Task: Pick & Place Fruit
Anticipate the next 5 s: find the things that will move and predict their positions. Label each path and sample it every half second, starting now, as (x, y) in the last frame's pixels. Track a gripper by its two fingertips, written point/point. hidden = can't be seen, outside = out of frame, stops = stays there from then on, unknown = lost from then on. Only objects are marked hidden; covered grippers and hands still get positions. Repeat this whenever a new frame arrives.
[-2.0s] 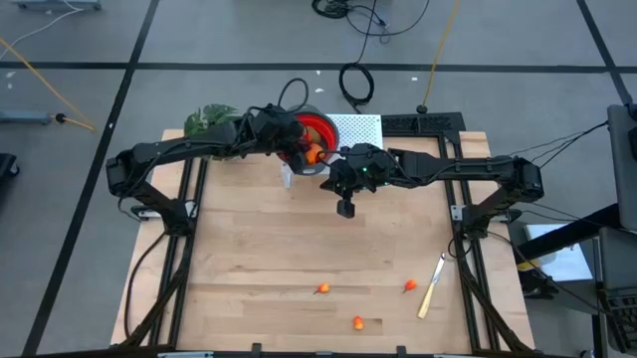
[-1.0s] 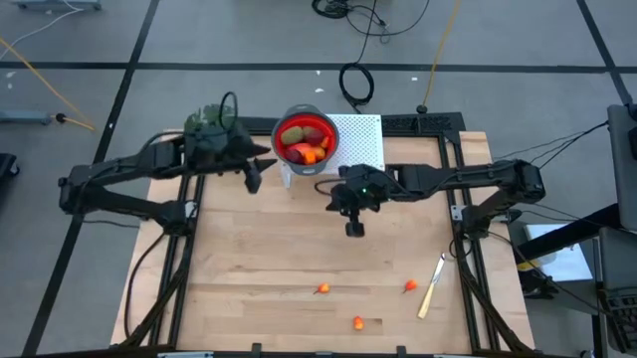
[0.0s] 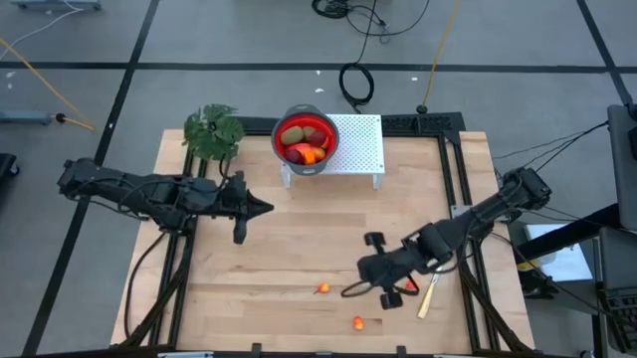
small red-orange pepper: (410, 285) hidden hidden hidden hidden hidden hidden (384, 266) (378, 257) (367, 243) (356, 229)
robot's right gripper: (360, 277)/(360, 277) (402, 285)/(402, 285) (420, 297)/(417, 289) (422, 294)/(416, 278) (413, 294)/(408, 278) (415, 292)/(409, 276) (411, 286)/(408, 280) (395, 282)/(393, 276) (365, 258)/(364, 252) (355, 242)/(353, 241) (357, 233)/(354, 233)

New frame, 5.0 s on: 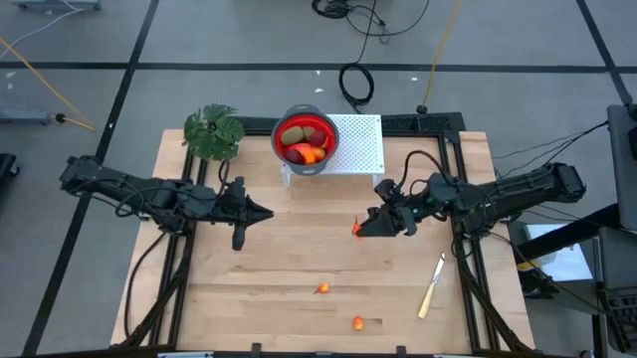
small red-orange pepper: (356, 229) (357, 232) (358, 235) (351, 216) (350, 185) (346, 160) (328, 151) (321, 151) (323, 137) stops
robot's left gripper: (274, 214)/(274, 215) (274, 213)/(274, 215) (274, 213)/(274, 215) (274, 213)/(274, 215) (274, 208)/(274, 210) (274, 197)/(275, 198) (277, 176)/(277, 177) (293, 153)/(296, 160) (319, 141)/(327, 155) (316, 132)/(326, 145) (321, 136)/(324, 141)
robot's right gripper: (357, 233)/(354, 233) (357, 237)/(353, 231) (356, 239)/(353, 231) (348, 225)/(346, 218) (345, 188)/(346, 180) (347, 162)/(348, 156) (325, 155)/(326, 148) (317, 156)/(317, 149) (322, 138)/(324, 131) stops

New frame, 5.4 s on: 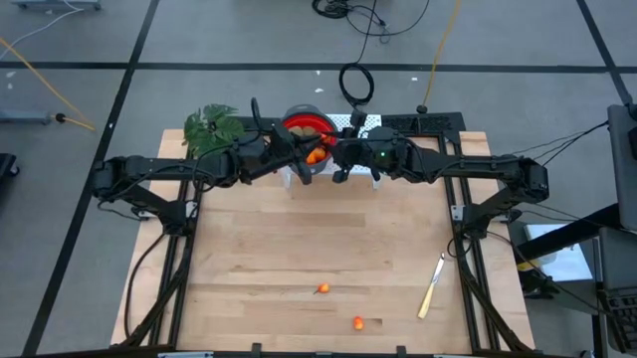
small red-orange pepper: (324, 137) (324, 135) (316, 126) (305, 126) (299, 130) (297, 130) (297, 131) (299, 135) (304, 145) stops
robot's left gripper: (322, 138)/(322, 139) (320, 136)/(320, 136) (315, 126)/(315, 126) (303, 120)/(303, 120) (302, 133)/(302, 133) (306, 138)/(306, 138) (304, 140)/(304, 140) (303, 135)/(307, 139) (288, 134)/(295, 143) (297, 174)/(297, 174) (324, 229)/(325, 230)
robot's right gripper: (321, 140)/(323, 133) (321, 147)/(326, 132) (326, 154)/(331, 137) (331, 156)/(332, 152) (330, 172)/(330, 172) (334, 173)/(334, 173) (334, 173)/(334, 173) (334, 173)/(334, 173) (343, 179)/(343, 179) (372, 188)/(372, 188) (393, 199)/(393, 199)

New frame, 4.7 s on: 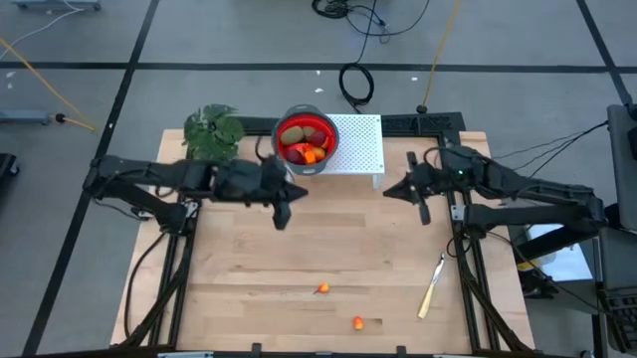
small yellow-orange pepper: (322, 288) (322, 288) (322, 288) (322, 288) (322, 288) (322, 288) (322, 288) hidden hidden (344, 276) (347, 279)
robot's left gripper: (307, 190)/(307, 190) (331, 252)/(331, 252) (331, 292)/(331, 293) (324, 291)/(325, 301) (320, 280)/(323, 298) (326, 279)/(328, 296) (324, 280)/(325, 297) (324, 282)/(325, 292) (329, 283)/(330, 290) (347, 274)/(347, 282) (358, 278)/(354, 287)
robot's right gripper: (382, 193)/(382, 193) (396, 199)/(396, 199) (397, 207)/(397, 207) stops

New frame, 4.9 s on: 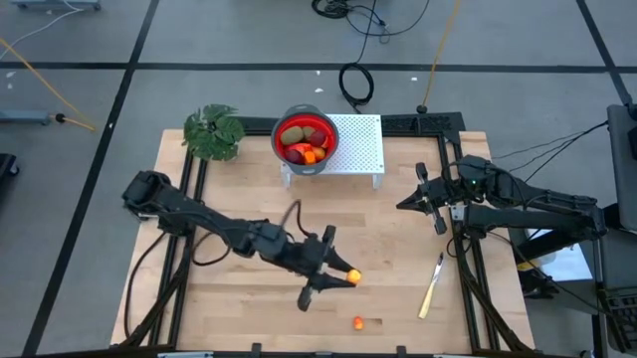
small yellow-orange pepper: (353, 276) (322, 293) (300, 302) (335, 262) (358, 225) (339, 199) (315, 158) (298, 134) (293, 135) stops
robot's left gripper: (358, 276)/(356, 286) (327, 292)/(320, 303) (299, 311)/(293, 321) (350, 260)/(344, 270) (361, 231)/(364, 233) (339, 200)/(343, 203) (316, 144)/(320, 149) (294, 133)/(298, 137) (293, 137)/(296, 143) stops

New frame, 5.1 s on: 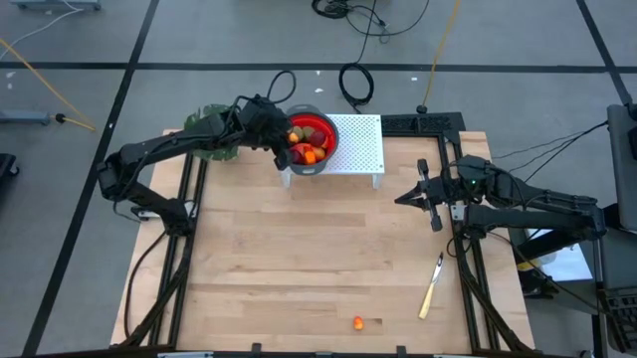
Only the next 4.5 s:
robot's left gripper: (292, 138)/(295, 143) (291, 139)/(294, 144) (289, 138)/(294, 147) (294, 118)/(300, 127) (306, 168)/(306, 170) (316, 204)/(316, 205) (306, 233)/(306, 233) (281, 234)/(281, 235) (269, 236)/(269, 236) (270, 233)/(269, 234)
robot's right gripper: (395, 201)/(395, 201) (395, 201)/(395, 201) (395, 201)/(395, 201) (395, 202)/(395, 202) (399, 216)/(399, 216) (398, 256)/(398, 256) (380, 295)/(380, 295) (362, 312)/(362, 312) (361, 323)/(361, 323) (361, 327)/(355, 322)

